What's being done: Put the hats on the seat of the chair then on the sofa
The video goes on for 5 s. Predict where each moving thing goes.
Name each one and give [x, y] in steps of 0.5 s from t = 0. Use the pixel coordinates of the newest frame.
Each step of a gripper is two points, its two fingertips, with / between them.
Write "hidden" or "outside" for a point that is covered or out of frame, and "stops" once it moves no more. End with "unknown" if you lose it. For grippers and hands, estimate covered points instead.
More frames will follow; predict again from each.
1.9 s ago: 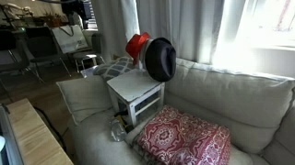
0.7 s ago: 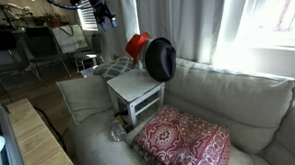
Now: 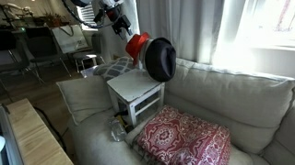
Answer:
red hat: [137, 47] [137, 47] [139, 47] [136, 45] [129, 44] [122, 56] [116, 65] [116, 67] [123, 66] [127, 67] [128, 70]
gripper: [132, 35]/[125, 39] [138, 35]/[132, 39] [139, 38]/[136, 40] [136, 37]/[136, 37] [127, 32]/[127, 32] [120, 42]/[119, 43] [116, 55]/[116, 55] [116, 56]/[116, 56] [125, 59]/[124, 58] [130, 62]/[129, 62] [131, 66]/[131, 65]

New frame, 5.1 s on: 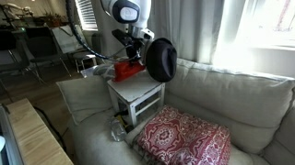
red hat: [128, 70] [127, 76] stops
black hat: [161, 60] [161, 60] [161, 60] [161, 60] [161, 60] [161, 60] [161, 60] [161, 60] [161, 60] [164, 62] [171, 58]
gripper: [131, 66]/[131, 66] [135, 69]/[132, 66] [139, 69]/[132, 63] [139, 58]/[130, 55] [142, 56]/[135, 52] [155, 46]/[152, 40] [159, 51]/[161, 44] [162, 54]/[170, 46] [158, 58]/[170, 53] [164, 57]/[170, 55] [174, 49]/[175, 49]

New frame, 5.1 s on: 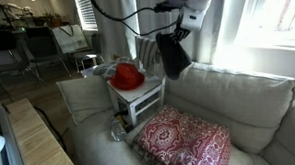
black hat: [173, 56] [168, 37] [151, 20] [133, 18] [125, 21] [114, 25] [105, 33] [103, 40] [105, 47] [109, 53] [119, 58]
gripper: [174, 46]/[175, 46] [168, 27]/[169, 26] [157, 6]/[157, 5] [133, 8]/[133, 7] [132, 9]/[131, 8] [119, 14]/[118, 13] [108, 23]/[107, 22] [105, 28]/[104, 27] [105, 36]/[103, 36] [114, 46]/[113, 46] [125, 50]/[124, 49]

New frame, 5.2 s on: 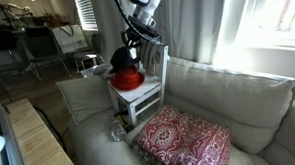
black hat: [124, 61] [125, 64] [127, 67] [129, 70] stops
gripper: [127, 53]/[126, 52] [129, 57]/[128, 57] [133, 60]/[130, 59] [138, 61]/[127, 58] [137, 65]/[122, 61] [140, 64]/[126, 62] [139, 60]/[124, 57] [138, 57]/[122, 52] [139, 62]/[125, 56] [149, 72]/[136, 66] [151, 76]/[139, 70]

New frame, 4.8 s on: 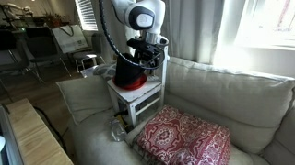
red hat: [130, 77] [130, 77] [129, 77] [127, 77] [123, 76] [123, 76] [121, 75] [120, 74] [122, 73] [126, 73] [130, 73]
black hat: [129, 70] [128, 70] [127, 71] [126, 72] [123, 72] [122, 72] [120, 72] [120, 71] [122, 70] [125, 69] [128, 68]
gripper: [151, 74]/[138, 68] [148, 82]/[136, 74] [145, 85]/[140, 81] [146, 87]/[139, 81] [144, 90]/[134, 81] [140, 87]/[136, 82] [137, 87]/[132, 80] [133, 84]/[132, 83] [133, 81]/[133, 81] [140, 79]/[139, 78] [146, 73]/[145, 72]

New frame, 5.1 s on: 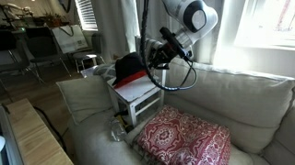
red hat: [131, 73] [146, 76] [152, 82] [162, 82] [183, 95] [206, 110] [210, 117] [210, 119] [212, 120] [212, 122] [208, 123]
black hat: [129, 68] [140, 72] [146, 79] [156, 79] [175, 91] [197, 107] [201, 114] [201, 115] [203, 116] [203, 119] [197, 121]
gripper: [147, 71]/[147, 71] [158, 58]/[157, 58] [162, 59]/[162, 59] [169, 59]/[168, 59] [196, 64]/[195, 65] [216, 82]/[215, 82] [210, 92]/[209, 93] [210, 92]/[209, 93] [216, 95]/[215, 96] [218, 98]/[217, 99] [197, 100]/[196, 101]

